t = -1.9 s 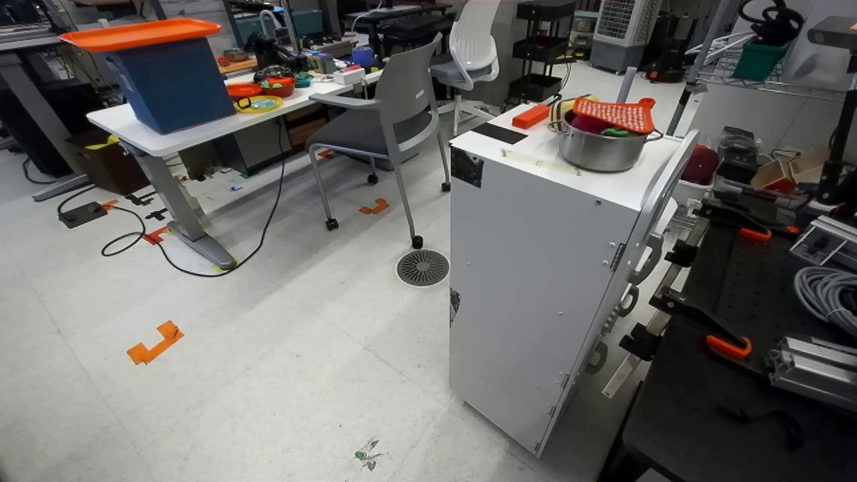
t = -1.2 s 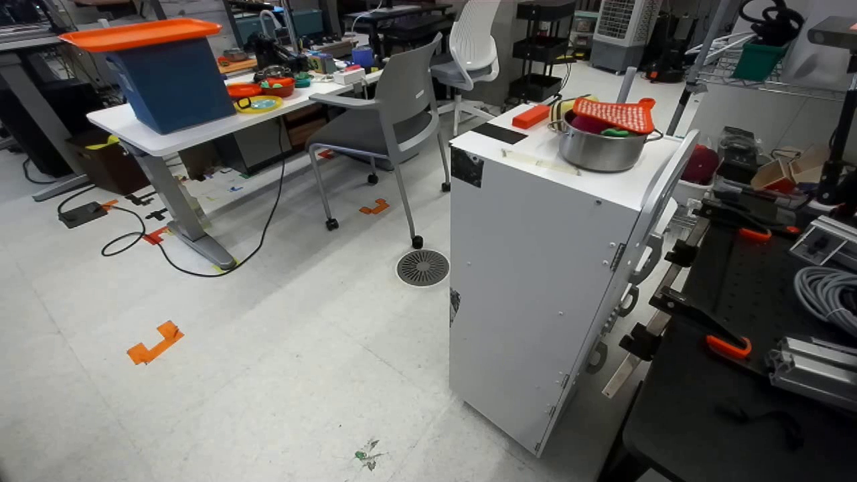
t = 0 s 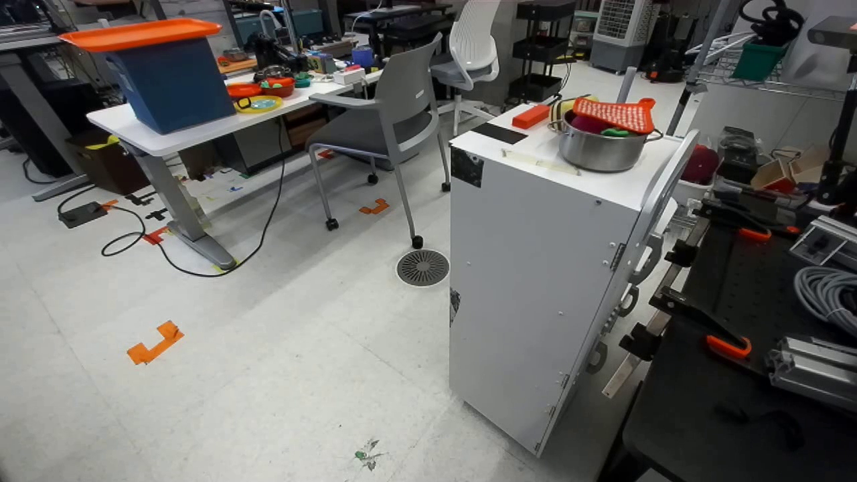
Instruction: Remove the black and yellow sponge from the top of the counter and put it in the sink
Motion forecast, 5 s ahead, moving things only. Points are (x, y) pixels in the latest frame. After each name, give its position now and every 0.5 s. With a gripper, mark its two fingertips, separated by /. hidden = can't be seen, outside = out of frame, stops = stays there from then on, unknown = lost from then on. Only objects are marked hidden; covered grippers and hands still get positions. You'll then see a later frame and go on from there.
black robot gripper: outside (612, 27)/(600, 20) (603, 46)/(592, 37) (594, 66)/(584, 55) (604, 79)/(593, 66) (610, 83)/(598, 71) (604, 94)/(591, 82) (597, 106)/(584, 94) (589, 111)/(580, 102) (584, 107)/(579, 102) (580, 98)/(576, 94)

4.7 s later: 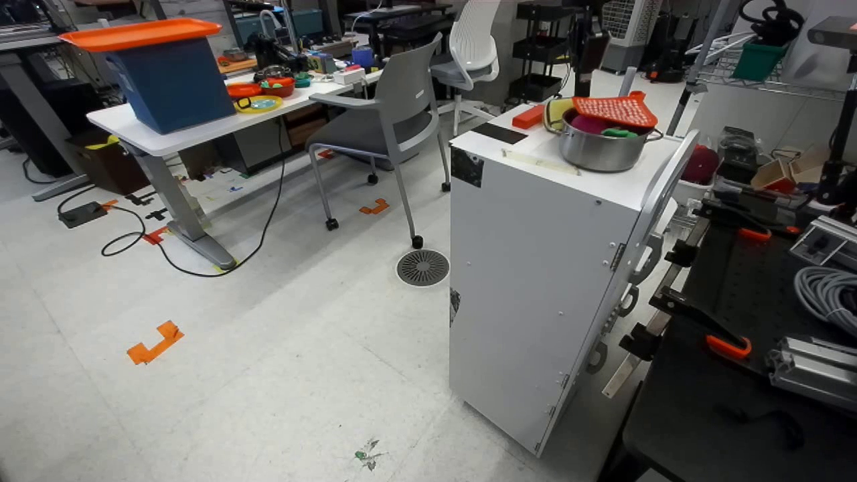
black and yellow sponge: (566, 114) (566, 100) (590, 52) (643, 11) (667, 21) (686, 30) hidden hidden hidden hidden hidden
black robot gripper: (583, 106)/(578, 102) (580, 92)/(576, 88) (604, 44)/(599, 40) (655, 5)/(650, 2) (680, 15)/(675, 11) (700, 24)/(694, 18) outside outside outside outside outside

